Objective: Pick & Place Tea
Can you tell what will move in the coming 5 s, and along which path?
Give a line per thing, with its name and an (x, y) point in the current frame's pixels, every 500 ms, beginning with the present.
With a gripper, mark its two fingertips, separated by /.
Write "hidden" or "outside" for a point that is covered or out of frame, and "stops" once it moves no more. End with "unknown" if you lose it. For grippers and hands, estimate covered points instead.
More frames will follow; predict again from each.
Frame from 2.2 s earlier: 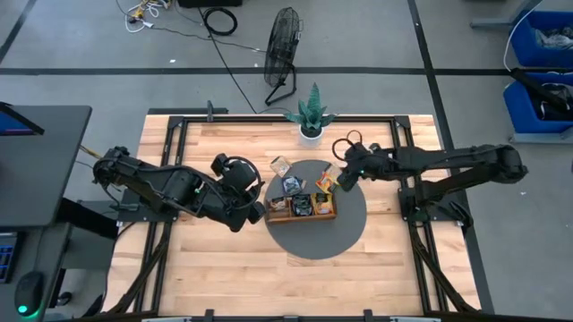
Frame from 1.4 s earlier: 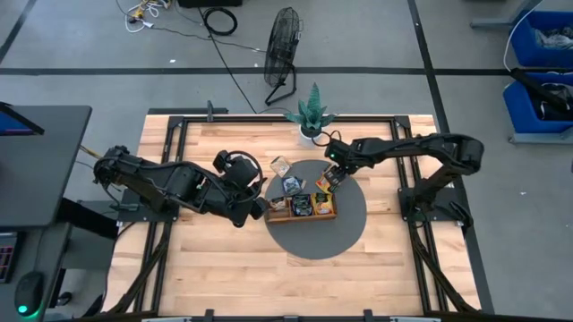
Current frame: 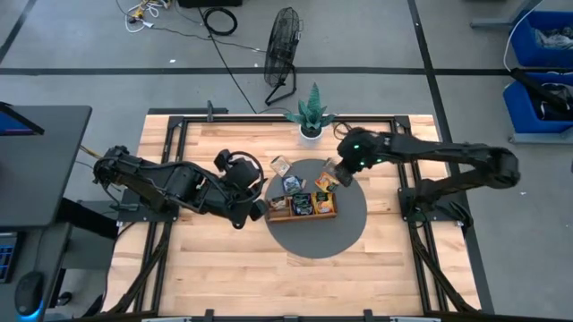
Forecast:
beige tea bag: (330, 166) (331, 173) (330, 189) (326, 196) (322, 204) (321, 203) (320, 203) (319, 204) (316, 203) (306, 203) (293, 202)
robot's left gripper: (261, 171)/(267, 179) (280, 169)/(283, 179) (301, 183)/(300, 195) (308, 191)/(306, 202) (316, 196)/(313, 207) (316, 186)/(314, 197) (316, 193)/(313, 204) (317, 197)/(316, 202) (314, 197)/(314, 197) (288, 187)/(288, 187) (280, 187)/(280, 187)
robot's right gripper: (336, 168)/(336, 168) (332, 174)/(332, 174) (330, 193)/(330, 193) (324, 205)/(324, 205) (322, 208)/(322, 208) (322, 209)/(322, 209) (322, 209)/(322, 209) (321, 208)/(321, 208) (323, 208)/(321, 206) (343, 207)/(334, 204) (329, 209)/(327, 203)

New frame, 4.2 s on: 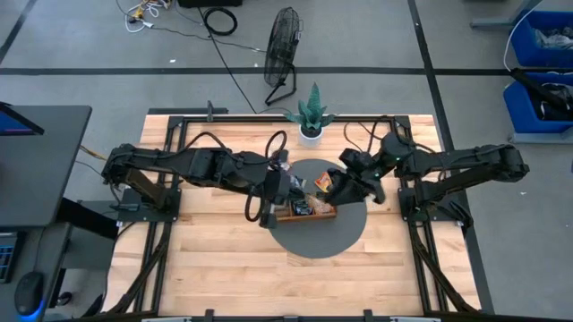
beige tea bag: (314, 203) (301, 202) (288, 202) (280, 203) (281, 207) (281, 207) (281, 206) hidden hidden hidden (278, 204)
robot's left gripper: (305, 194)/(305, 194) (280, 186)/(280, 186) (281, 188)/(281, 188) (281, 197)/(281, 197) (280, 200)/(280, 200) (277, 202)/(277, 202) (276, 203)/(276, 203) (276, 201)/(276, 201) (277, 202)/(277, 204) (275, 193)/(277, 202) (270, 162)/(280, 166)
robot's right gripper: (331, 206)/(325, 203) (338, 211)/(332, 206) (327, 203)/(327, 196) (329, 203)/(329, 196) stops

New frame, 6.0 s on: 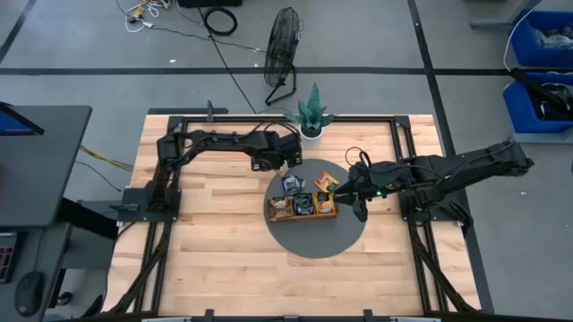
beige tea bag: (280, 165) (280, 165) hidden hidden (298, 165) (314, 186) (321, 190) (328, 194) (332, 197) stops
robot's left gripper: (275, 167)/(289, 165) (276, 168)/(288, 166) (280, 168)/(284, 168) (283, 165)/(284, 165) (295, 173)/(295, 174) (308, 194)/(308, 196) (314, 205)/(314, 206) (326, 207)/(325, 208) (330, 207)/(330, 209) (330, 206)/(330, 208) (320, 205)/(317, 214)
robot's right gripper: (333, 200)/(334, 193) (332, 199)/(333, 192) (332, 199)/(333, 192) (333, 200)/(334, 193) (332, 200)/(333, 192) (323, 187)/(322, 177) (336, 197)/(331, 186) (340, 196)/(329, 179) (334, 199)/(327, 188) (332, 198)/(332, 197) (342, 191)/(342, 191)

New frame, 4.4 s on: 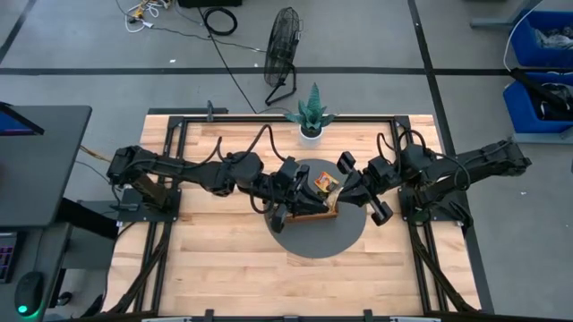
beige tea bag: (332, 199) (334, 199) (326, 196) (312, 205) (307, 206) (305, 207) (305, 207) (302, 208) (294, 215) (287, 219) (283, 218)
robot's left gripper: (330, 206)/(330, 208) (324, 206)/(322, 214) (310, 182)/(311, 193) (308, 190)/(309, 203) (309, 190)/(310, 206) (309, 193)/(310, 203) (309, 199)/(309, 199) (303, 199)/(303, 199) (297, 213)/(297, 213) (285, 216)/(285, 216) (284, 218)/(284, 218)
robot's right gripper: (332, 198)/(332, 197) (339, 193)/(339, 193) (339, 195)/(339, 195) (323, 201)/(323, 201) (316, 204)/(316, 204) (315, 202)/(315, 202) (316, 202)/(316, 201) (333, 194)/(333, 185) (339, 195)/(341, 187) (334, 194)/(336, 186) (332, 192)/(334, 184)

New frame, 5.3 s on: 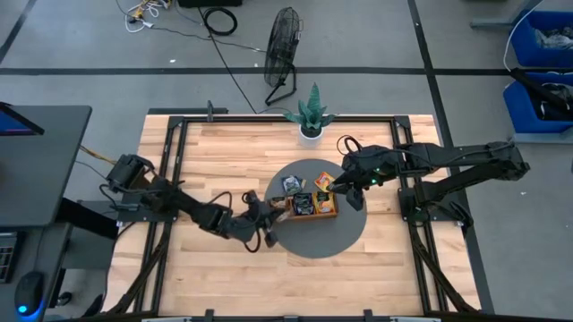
robot's left gripper: (284, 210)/(284, 210) (282, 204)/(282, 204) (282, 202)/(284, 205) (280, 200)/(285, 210) (278, 193)/(284, 203) (277, 179)/(284, 188) (272, 169)/(279, 178) stops
robot's right gripper: (332, 191)/(334, 183) (332, 191)/(334, 183) (332, 191)/(334, 183) (332, 191)/(334, 183) (332, 191)/(334, 183) (335, 172)/(339, 165) (323, 178)/(330, 171) (320, 180)/(330, 173) (321, 177)/(325, 174) (323, 174)/(323, 173) (325, 168)/(325, 168)

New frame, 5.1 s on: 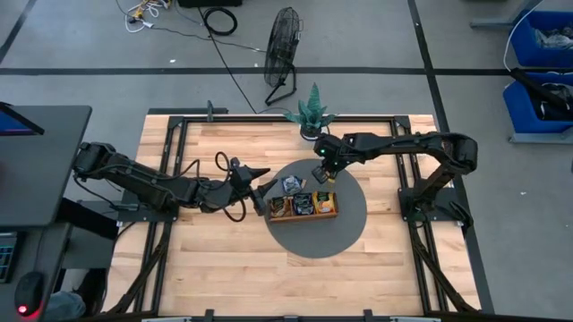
yellow tea bag: (327, 176) (331, 171) (331, 165) (320, 157) (306, 148) (300, 137) (302, 131) (302, 131) (300, 135) (295, 151) (293, 174)
robot's left gripper: (271, 169)/(278, 180) (271, 169)/(277, 179) (271, 169)/(277, 179) (271, 168)/(278, 178) (273, 161)/(279, 171) (278, 150)/(285, 161) (298, 142)/(306, 152) (298, 137)/(304, 143) (301, 143)/(302, 144) (290, 156)/(290, 156) (283, 182)/(283, 182)
robot's right gripper: (325, 167)/(325, 167) (328, 161)/(328, 161) (329, 161)/(329, 161) (307, 158)/(307, 158) (297, 145)/(297, 145) (303, 126)/(303, 126) (305, 122)/(305, 122) (304, 124)/(304, 124) (302, 127)/(303, 127) (305, 143)/(308, 137) (298, 170)/(298, 157)

